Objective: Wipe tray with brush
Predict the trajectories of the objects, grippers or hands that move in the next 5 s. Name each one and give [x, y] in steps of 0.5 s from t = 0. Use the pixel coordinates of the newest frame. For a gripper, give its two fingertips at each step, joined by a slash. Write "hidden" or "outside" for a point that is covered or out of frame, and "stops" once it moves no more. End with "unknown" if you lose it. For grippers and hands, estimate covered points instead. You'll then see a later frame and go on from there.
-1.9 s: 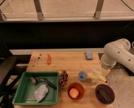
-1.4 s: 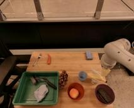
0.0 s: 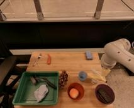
robot's right gripper: [103, 76]/[100, 64] [100, 75]/[96, 63] [84, 75]/[79, 63] [69, 78]/[64, 67] [68, 78]/[63, 67] [67, 77]/[61, 66] [54, 76]/[49, 66] [45, 79]/[40, 69] [47, 83]/[43, 73] [52, 85]/[49, 74] [53, 87]/[50, 76]

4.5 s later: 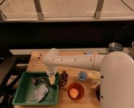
black dish brush: [43, 82] [43, 82] [43, 82] [43, 82] [42, 85] [41, 87] [43, 80] [46, 76] [40, 78] [39, 85] [43, 82]
crumpled grey cloth: [41, 93] [41, 93] [41, 93] [41, 93] [44, 93] [46, 93] [47, 93] [48, 92] [48, 92] [49, 92] [51, 90]
robot's right gripper: [52, 85]/[49, 74] [53, 87]/[50, 76] [52, 89]/[50, 79] [52, 89]/[50, 81] [51, 86]/[51, 85] [50, 81]/[49, 80] [48, 73]/[47, 72] [50, 69]/[50, 68] [46, 70]/[45, 69] [44, 78]/[44, 77] [51, 75]/[51, 74]

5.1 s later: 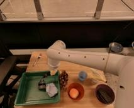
black dish brush: [44, 81] [43, 83] [42, 84] [41, 83] [40, 81] [40, 79] [44, 80] [42, 78] [39, 81] [42, 82] [46, 79]
crumpled grey cloth: [52, 90] [52, 89] [52, 88] [52, 87] [52, 86] [52, 86] [52, 86] [52, 86] [52, 86] [53, 85] [53, 84]
robot's right gripper: [51, 73]/[51, 72] [47, 70]/[47, 69] [45, 76]/[44, 76] [53, 74]/[52, 74] [50, 68]/[50, 67] [44, 73]/[44, 73] [51, 74]/[50, 73] [51, 69]/[50, 68] [44, 73]/[44, 72] [50, 74]/[50, 74] [54, 70]/[54, 69]

